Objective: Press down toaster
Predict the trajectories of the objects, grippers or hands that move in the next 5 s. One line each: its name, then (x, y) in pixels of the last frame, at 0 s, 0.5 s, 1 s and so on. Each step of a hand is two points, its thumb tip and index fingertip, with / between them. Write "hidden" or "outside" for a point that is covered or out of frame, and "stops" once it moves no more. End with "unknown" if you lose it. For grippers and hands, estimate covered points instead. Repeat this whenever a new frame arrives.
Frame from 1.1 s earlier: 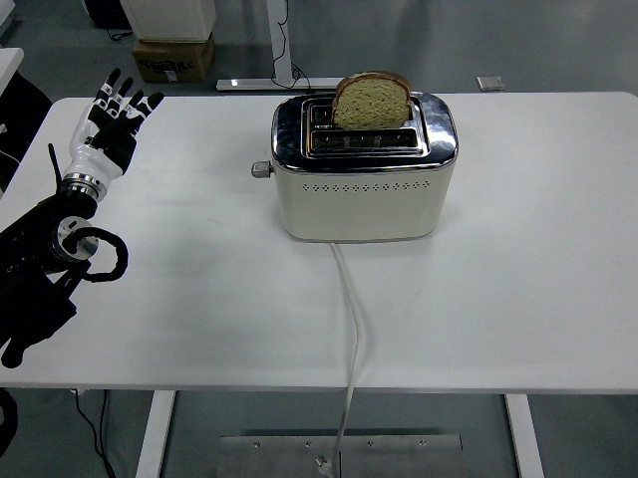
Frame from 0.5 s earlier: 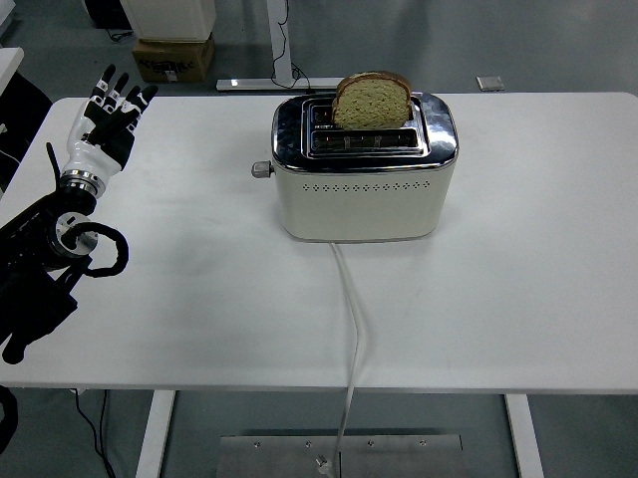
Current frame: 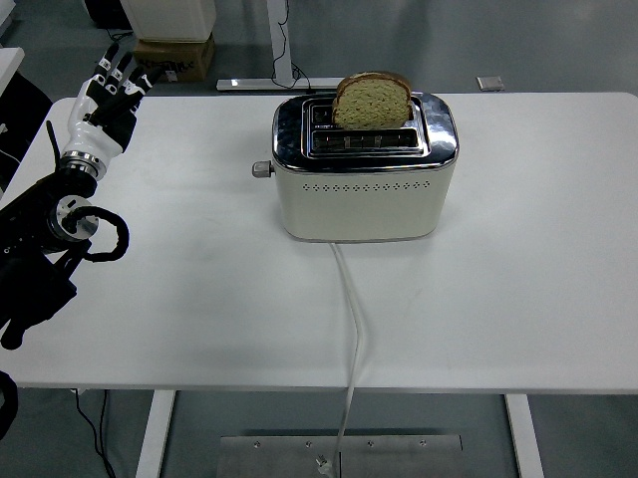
black and white robot hand: (162, 70)/(117, 44) (172, 55)/(121, 16) (207, 113)/(185, 36) (197, 182)/(205, 99) (189, 219)/(216, 133) (195, 236)/(229, 154) (211, 238)/(245, 156) (220, 244)/(256, 162) (228, 249)/(264, 167) (231, 253)/(266, 171) (233, 259)/(267, 177)

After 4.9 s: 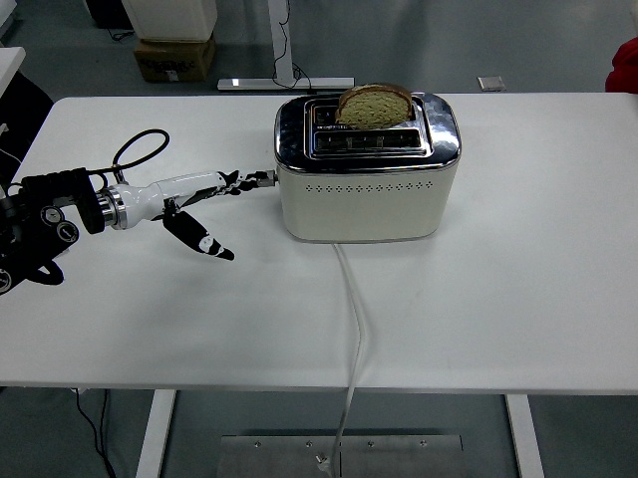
slice of bread: (374, 116) (374, 121) (373, 128) (373, 130) (373, 130) (371, 109) stops
silver toaster lever: (266, 179) (266, 183) (267, 189) (267, 191) (268, 195) (264, 175) (263, 170) stops
black and white robot hand: (233, 258)/(267, 175) (230, 262)/(264, 181) (235, 267)/(267, 187) (235, 269)/(267, 189) (236, 273)/(266, 193) (232, 275)/(259, 198) (227, 268)/(251, 191) (203, 212)/(205, 138) (180, 146)/(159, 84) (155, 98)/(120, 58) (138, 94)/(98, 70)

